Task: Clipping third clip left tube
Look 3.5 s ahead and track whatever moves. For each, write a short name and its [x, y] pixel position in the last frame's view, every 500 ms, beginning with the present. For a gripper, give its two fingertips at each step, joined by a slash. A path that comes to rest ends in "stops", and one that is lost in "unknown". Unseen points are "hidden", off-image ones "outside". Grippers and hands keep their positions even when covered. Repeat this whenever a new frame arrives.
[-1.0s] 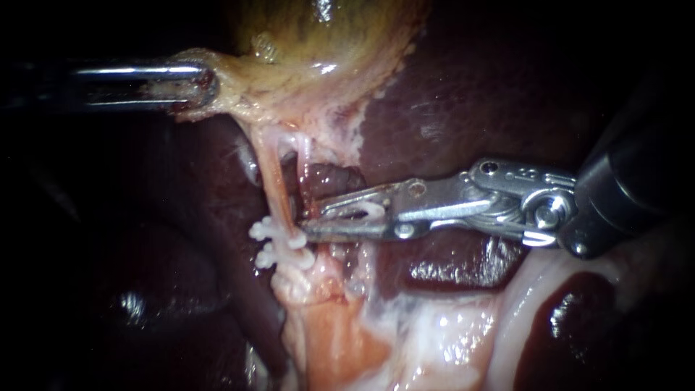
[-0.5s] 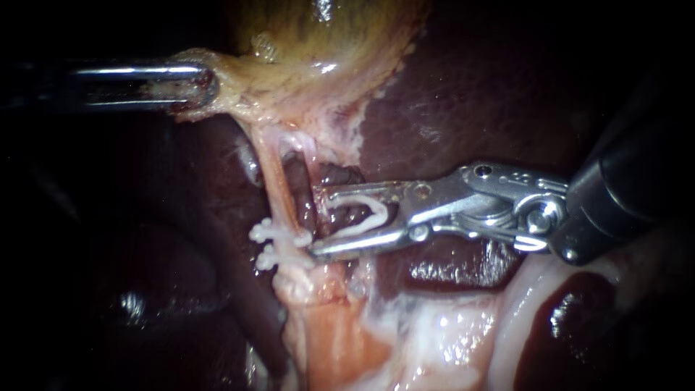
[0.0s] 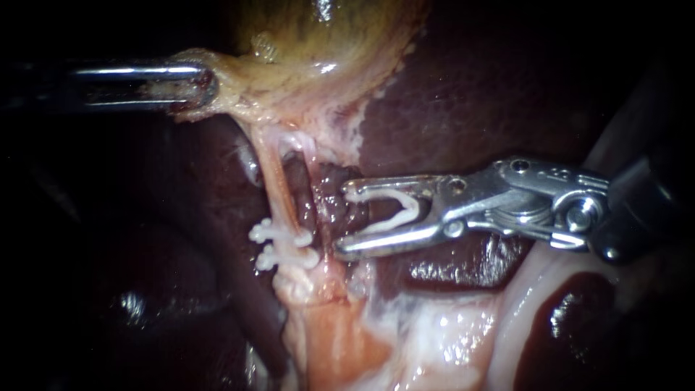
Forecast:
white surgical clip: [382, 213] [356, 220] [342, 217] [303, 203] [263, 190] [253, 184] [249, 180] [246, 177]
right gripper: [344, 186]/[337, 250] [316, 192]/[307, 257] [306, 191]/[298, 253] [267, 179]/[256, 239] [228, 166]/[215, 224] [216, 162]/[201, 217] [209, 159]/[195, 212] [203, 156]/[189, 206]

